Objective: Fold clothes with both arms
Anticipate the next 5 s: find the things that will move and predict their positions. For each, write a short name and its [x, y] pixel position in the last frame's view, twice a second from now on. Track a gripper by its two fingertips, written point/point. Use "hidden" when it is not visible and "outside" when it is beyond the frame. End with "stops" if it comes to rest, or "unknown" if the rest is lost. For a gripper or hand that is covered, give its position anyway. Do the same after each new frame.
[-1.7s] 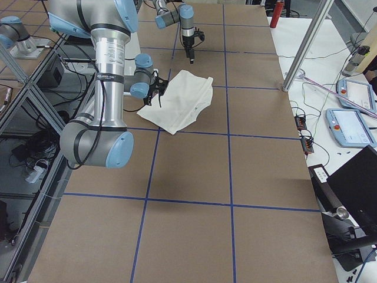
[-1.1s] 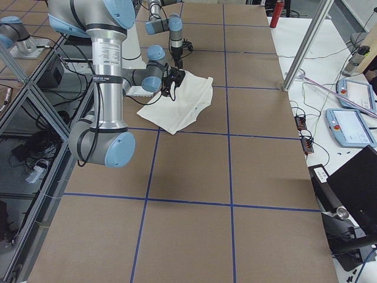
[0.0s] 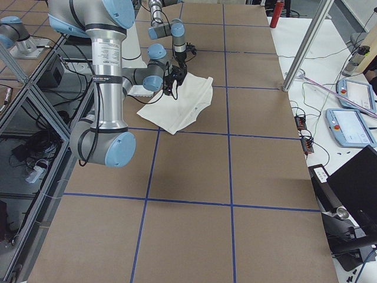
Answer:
cream-white shirt: [178, 100] [183, 96] [187, 91] [200, 89] [212, 86] stops
robot's left gripper: [182, 72]/[184, 76] [185, 73]/[185, 74] [206, 65]/[206, 66] [231, 64]/[231, 64] [244, 71]/[244, 72] [245, 72]/[246, 73] [241, 59]/[244, 65] [224, 46]/[226, 52] [213, 41]/[214, 47] [211, 42]/[212, 48] [210, 43]/[211, 49]
robot's right gripper: [178, 82]/[172, 95] [178, 82]/[172, 95] [179, 82]/[173, 95] [180, 82]/[174, 95] [181, 83]/[175, 95] [183, 82]/[177, 95] [187, 84]/[181, 96] [188, 84]/[185, 94] [186, 86]/[184, 94] [183, 90]/[182, 98] [181, 93]/[181, 101]

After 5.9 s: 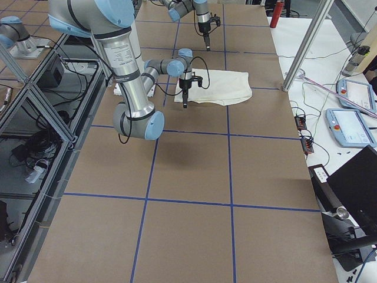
robot's left gripper: [207, 46]/[208, 52] [207, 46]/[208, 52] [203, 50]/[205, 55] [186, 62]/[190, 66] [177, 66]/[181, 71] [178, 68]/[181, 73] [180, 70]/[182, 72] [180, 70]/[180, 70] stops
robot's right gripper: [185, 101]/[185, 108] [193, 92]/[194, 100] [201, 84]/[202, 93] [196, 78]/[197, 88] [195, 76]/[196, 87] [195, 76]/[196, 87] [196, 76]/[196, 87] [194, 78]/[193, 89] [185, 81]/[180, 91] [182, 85]/[174, 93] [182, 88]/[174, 96]

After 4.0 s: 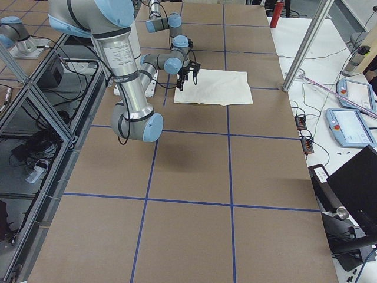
cream-white shirt: [213, 87] [213, 87] [213, 87] [213, 87] [213, 87] [213, 87] [213, 87] [209, 85] [203, 83] stops
robot's left gripper: [179, 69]/[179, 69] [179, 69]/[179, 69] [179, 69]/[179, 69] [179, 69]/[179, 69] [179, 69]/[179, 69] [179, 69]/[179, 69] [179, 69]/[180, 69] [179, 67]/[179, 68] [170, 61]/[170, 61] [159, 55]/[159, 56] [174, 52]/[174, 52]
robot's right gripper: [186, 81]/[181, 91] [182, 85]/[174, 93] [182, 88]/[174, 96] [182, 89]/[174, 97] [182, 91]/[174, 99] [181, 93]/[175, 99] [179, 95]/[178, 96] [179, 89]/[179, 90] [170, 81]/[170, 81] [164, 77]/[164, 77] [182, 78]/[181, 79]

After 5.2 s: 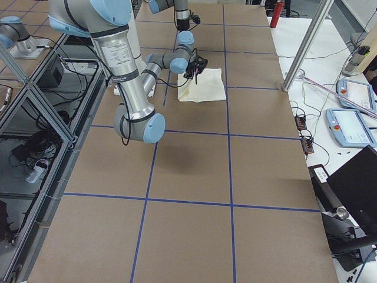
cream-white shirt: [200, 83] [203, 84] [206, 84] stops
robot's left gripper: [186, 50]/[186, 51] [207, 55]/[207, 55] [218, 62]/[219, 62] [225, 58]/[230, 62] [219, 56]/[222, 59] [214, 64]/[216, 65] [209, 70]/[211, 70] [197, 73]/[199, 73] [190, 68]/[192, 67] [187, 69]/[189, 69] [190, 70]/[192, 70]
robot's right gripper: [193, 79]/[193, 79] [211, 80]/[211, 80] [221, 86]/[219, 89] [235, 83]/[228, 92] [231, 80]/[225, 91] [233, 81]/[227, 91] [236, 82]/[231, 93] stops

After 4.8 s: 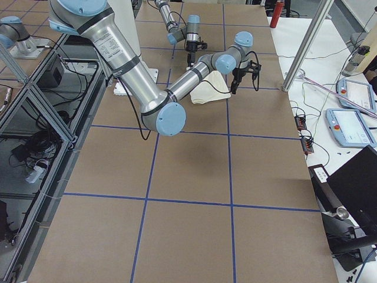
robot's left gripper: [189, 70]/[191, 70] [191, 71]/[194, 71] [190, 75]/[192, 75] [185, 75]/[187, 75] [175, 72]/[176, 71] [182, 65]/[182, 64] [213, 35]/[212, 38] [232, 5]/[228, 12] outside/[222, 0] outside/[214, 2] outside/[211, 2]
robot's right gripper: [239, 83]/[234, 94] [239, 83]/[234, 94] [239, 83]/[234, 94] [240, 84]/[235, 95] [240, 83]/[235, 94] [239, 86]/[235, 98] [240, 107]/[239, 121] [233, 141]/[236, 158] [217, 170]/[221, 189] [211, 181]/[215, 202] [208, 186]/[209, 207]

